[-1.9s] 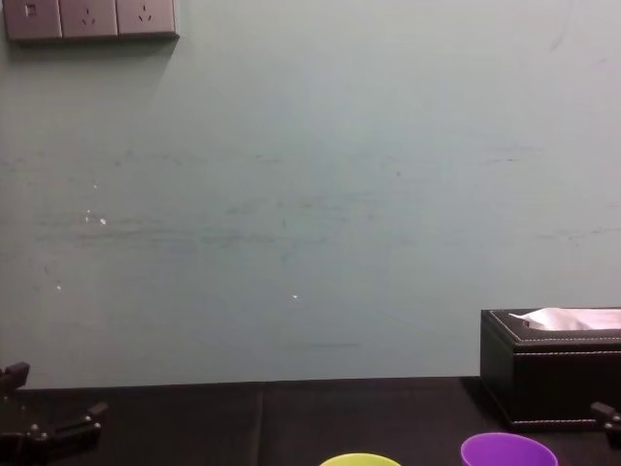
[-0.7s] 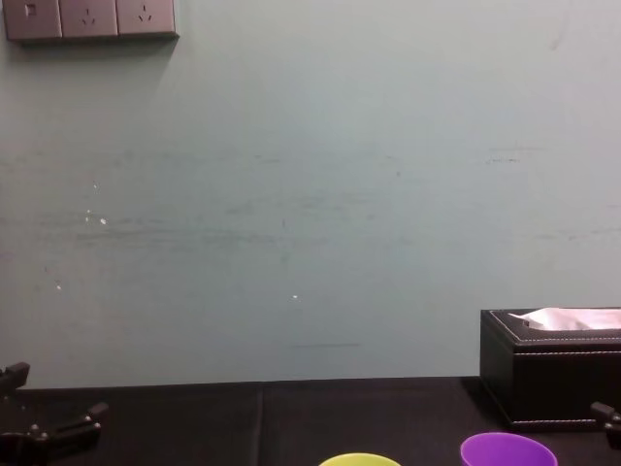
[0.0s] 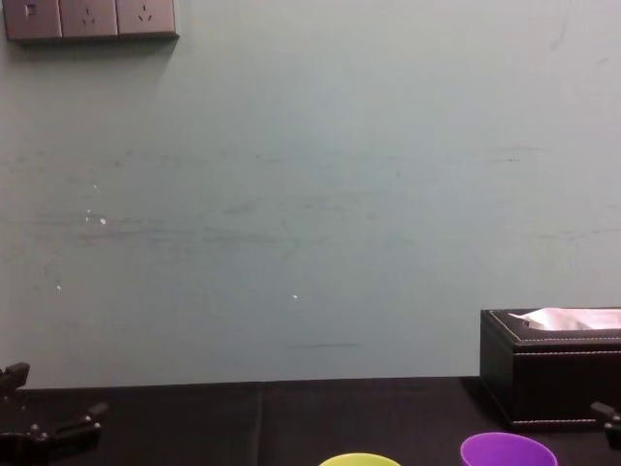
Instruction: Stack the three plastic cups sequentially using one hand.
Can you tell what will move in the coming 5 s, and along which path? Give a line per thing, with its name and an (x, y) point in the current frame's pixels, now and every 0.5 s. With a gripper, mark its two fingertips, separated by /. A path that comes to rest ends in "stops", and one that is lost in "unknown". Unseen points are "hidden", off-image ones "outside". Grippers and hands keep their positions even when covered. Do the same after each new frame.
right gripper: (595, 410)/(619, 377) (593, 391)/(619, 361) outside outside outside outside outside outside outside outside outside

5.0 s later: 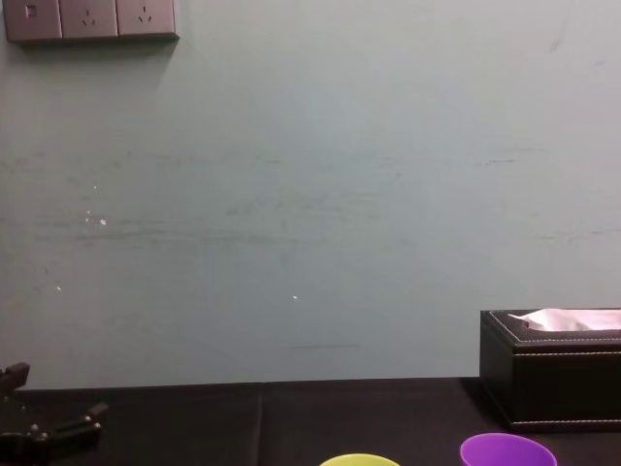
blue plastic cup: hidden hidden (470, 414) (405, 403) (361, 398) (356, 407) (353, 422) (352, 429) (359, 452) (363, 464) (363, 464)
right gripper: outside outside (419, 439)/(469, 393) (358, 421)/(407, 379) (316, 412)/(364, 372) (313, 422)/(360, 382) (311, 440)/(358, 398) (310, 449)/(357, 406) (308, 451)/(359, 400) (346, 447)/(401, 391) (414, 438)/(467, 385)

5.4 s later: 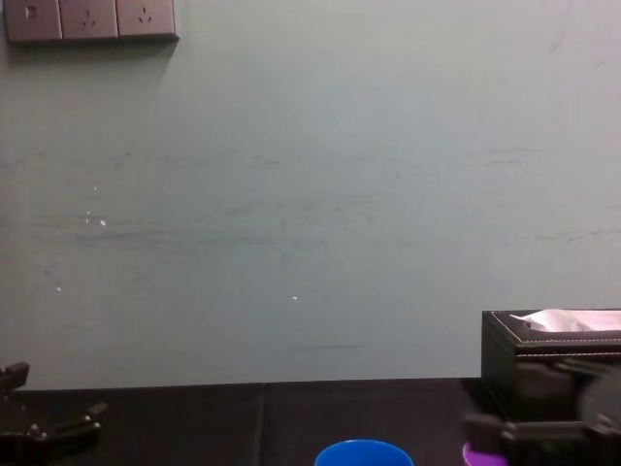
purple plastic cup: (506, 464) (506, 464) (506, 464) (506, 464) (506, 464) (506, 464) (506, 464) (508, 464) (503, 456) (469, 421) (420, 375)
right gripper: (469, 430)/(520, 380) outside outside outside outside outside (477, 464)/(532, 464) (479, 464)/(527, 464) (474, 464)/(518, 443) (440, 433)/(482, 398) (390, 381)/(432, 349)

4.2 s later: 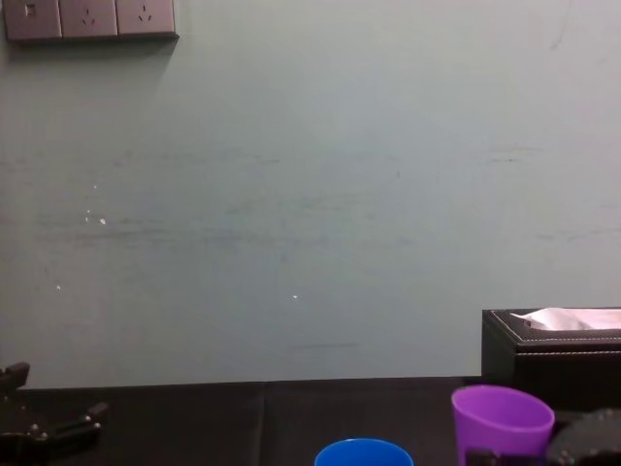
purple plastic cup: (499, 450) (450, 403) (401, 356) (372, 369) (363, 391) (361, 400) (362, 408) (363, 423) (364, 439) (363, 453) (363, 464)
right gripper: (470, 464)/(512, 427) (420, 412)/(462, 378) (370, 360)/(412, 329) (340, 374)/(382, 340) (332, 398)/(373, 362) (330, 408)/(371, 371) (331, 416)/(372, 378) (330, 423)/(374, 379) (356, 420)/(408, 375) (402, 412)/(463, 373) (447, 404)/(519, 371)

